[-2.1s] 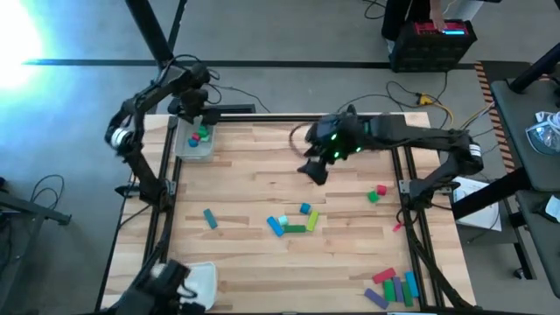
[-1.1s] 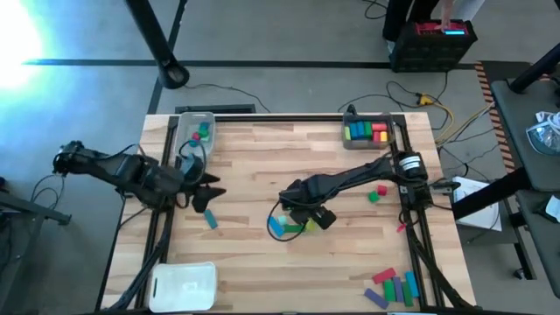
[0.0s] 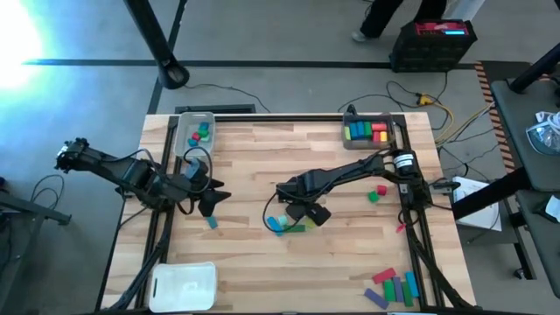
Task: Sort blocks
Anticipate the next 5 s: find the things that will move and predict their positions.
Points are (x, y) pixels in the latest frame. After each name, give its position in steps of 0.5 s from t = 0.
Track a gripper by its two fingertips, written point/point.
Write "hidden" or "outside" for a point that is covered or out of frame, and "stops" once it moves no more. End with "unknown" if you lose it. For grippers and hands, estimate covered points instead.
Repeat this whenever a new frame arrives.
blue cube: hidden hidden (273, 175) (264, 158) (255, 142) (255, 142) (227, 139) hidden (193, 141) (194, 139) (198, 143)
left gripper: (232, 194)/(225, 184) (225, 190)/(220, 176) (234, 174)/(231, 153) (249, 165)/(245, 143) (265, 155)/(260, 133) (263, 150)/(259, 132) (235, 148)/(231, 130) (212, 147)/(204, 136) (201, 144)/(187, 138) (202, 141)/(186, 135) (206, 139)/(186, 133)
right gripper: (307, 214)/(302, 202) (299, 210)/(293, 199) (274, 181)/(272, 170) (263, 164)/(262, 155) (252, 148)/(251, 140) (253, 148)/(251, 140) (252, 137)/(253, 129) (252, 145)/(253, 132) (262, 151)/(262, 136) (276, 158)/(275, 143) (280, 169)/(282, 151)

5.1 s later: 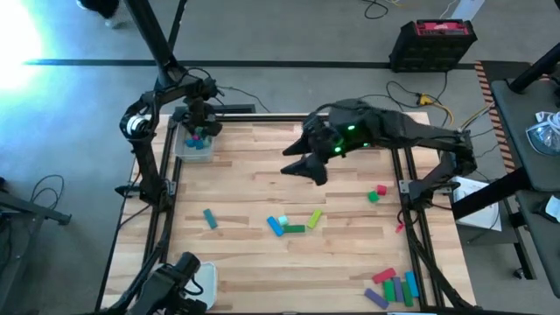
mint green block: (283, 220) (283, 220) hidden hidden hidden hidden hidden (238, 169) (238, 170) (231, 166) hidden
left gripper: (207, 139)/(185, 132) (208, 138)/(191, 129) (223, 198)/(220, 186) (220, 218)/(217, 205) (227, 211)/(223, 198) (226, 202)/(225, 185) (239, 192)/(235, 168) (252, 182)/(246, 152) (249, 180)/(248, 156) (240, 174)/(241, 156) (210, 155)/(203, 143)
right gripper: (280, 171)/(283, 153) (279, 181)/(277, 168) (277, 220)/(276, 207) (282, 227)/(279, 214) (282, 225)/(279, 215) (265, 208)/(263, 199) (250, 192)/(249, 185) (235, 175)/(236, 171) (235, 176)/(236, 172) (235, 173)/(237, 168) (244, 167)/(250, 159)

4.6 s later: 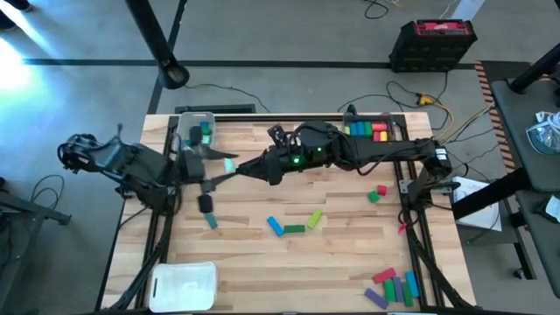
mint green block: (229, 164) hidden hidden hidden (203, 134) (205, 137) (207, 137) (207, 137) hidden hidden hidden
left gripper: (238, 173)/(239, 156) (203, 151)/(194, 140) (203, 137)/(188, 130) (206, 135)/(191, 129) (209, 134)/(193, 128) (210, 133)/(191, 127) (210, 129)/(192, 122) (222, 127)/(210, 118) (238, 145)/(231, 134) (243, 143)/(237, 132) (236, 136)/(233, 122)
right gripper: (235, 172)/(237, 167) (247, 166)/(253, 157) (270, 175)/(278, 164) (276, 179)/(285, 168) (281, 182)/(290, 171) (284, 184)/(293, 173) (305, 184)/(309, 174) (345, 189)/(342, 178) (372, 198)/(368, 187) (374, 201)/(367, 191) (361, 194)/(355, 185)

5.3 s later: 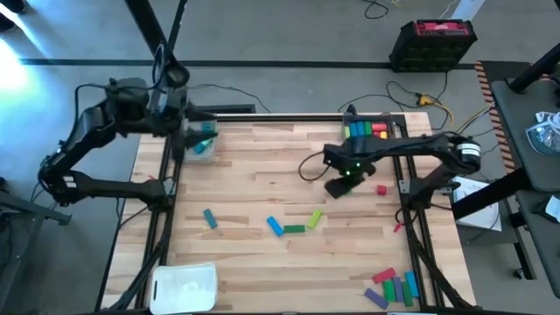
green cube: hidden (292, 194) (263, 192) (265, 199) (267, 206) (267, 209) (252, 201) (214, 167) hidden hidden (199, 144)
left gripper: (219, 134)/(217, 117) (224, 188)/(226, 169) (248, 204)/(248, 181) (260, 212)/(260, 189) (271, 221)/(272, 198) (275, 220)/(275, 201) (258, 210)/(259, 193) (216, 172)/(211, 159) (206, 150)/(195, 140) (204, 148)/(190, 140) (205, 146)/(190, 139)
right gripper: (346, 182)/(341, 173) (288, 199)/(289, 193) (258, 198)/(258, 192) (260, 205)/(260, 200) (262, 212)/(263, 207) (263, 215)/(263, 210) (263, 215)/(265, 208) (265, 221)/(270, 211) stops

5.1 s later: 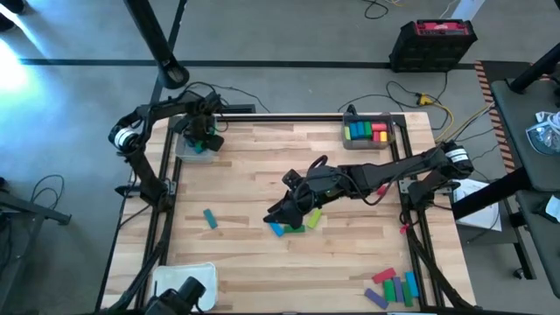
green cube: (199, 144) (198, 136) (202, 136) (205, 134) stops
left gripper: (206, 145)/(191, 139) (206, 138)/(190, 132) (209, 136)/(193, 131) (212, 135)/(194, 129) (214, 133)/(195, 125) (212, 129)/(194, 122) (211, 124)/(193, 118) (221, 126)/(208, 118) (232, 158)/(226, 146) (229, 179)/(229, 164) (219, 183)/(226, 166)
right gripper: (263, 220)/(268, 211) (263, 220)/(268, 211) (267, 223)/(273, 214) (269, 224)/(276, 214) (276, 223)/(283, 214) (291, 221)/(295, 212) (306, 219)/(307, 210) (349, 200)/(347, 190) (374, 186)/(374, 175) (379, 190)/(390, 185) (377, 192)/(389, 187)

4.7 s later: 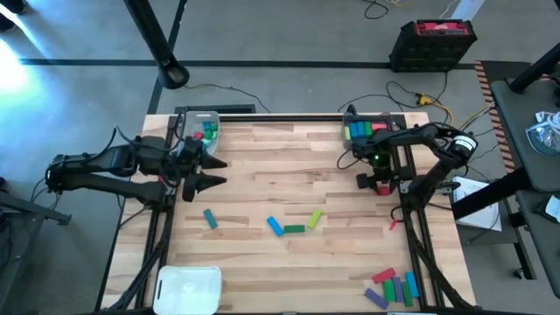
red cube: (383, 190) (382, 190) (376, 191) (330, 184) (288, 181) (269, 189) (268, 191) (268, 193) (233, 156) hidden (199, 136)
left gripper: (227, 180)/(227, 165) (213, 186)/(226, 166) (224, 195)/(236, 179) (247, 193)/(253, 173) (267, 193)/(269, 171) (274, 203)/(279, 182) (273, 203)/(277, 185) (272, 202)/(276, 187) (235, 164)/(235, 148) (205, 142)/(191, 135) (206, 139)/(191, 133)
right gripper: (378, 192)/(390, 187) (376, 192)/(388, 187) (371, 192)/(382, 188) (324, 189)/(330, 184) (282, 188)/(283, 183) (263, 196)/(265, 192) (263, 199)/(266, 194) (263, 201)/(267, 196) (265, 199)/(267, 196) (269, 204)/(270, 200) (274, 204)/(275, 200)

